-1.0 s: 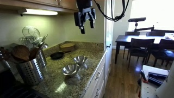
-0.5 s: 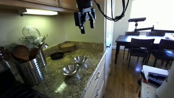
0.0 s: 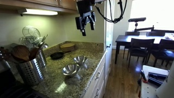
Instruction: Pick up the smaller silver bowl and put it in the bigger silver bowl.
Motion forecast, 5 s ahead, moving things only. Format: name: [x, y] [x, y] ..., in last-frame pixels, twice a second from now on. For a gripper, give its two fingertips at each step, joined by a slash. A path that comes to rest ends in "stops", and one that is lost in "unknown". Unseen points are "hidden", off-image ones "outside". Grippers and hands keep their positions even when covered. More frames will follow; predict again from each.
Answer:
gripper: [92, 30]/[84, 35] [92, 36]/[85, 41] [93, 40]/[86, 45] [92, 41]/[85, 46] [91, 45]/[84, 50] [91, 51]/[85, 55] [92, 57]/[85, 60] [91, 58]/[86, 60] [90, 58]/[87, 60] [89, 58]/[88, 59] [87, 57]/[86, 57]

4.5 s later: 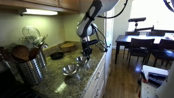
smaller silver bowl: [83, 60] [82, 60] [81, 60] [80, 59] [80, 58] [78, 59] [75, 61] [73, 62] [72, 64] [71, 69] [71, 70]
gripper: [89, 58]/[88, 59] [87, 57]/[86, 57] [86, 56]/[85, 56] [86, 56]/[85, 57] [86, 56]/[86, 56] [83, 55]/[83, 56] [81, 58]/[80, 58] [79, 60]/[78, 60] [77, 62]/[76, 62] [78, 61]/[76, 62] [79, 60]/[75, 60]

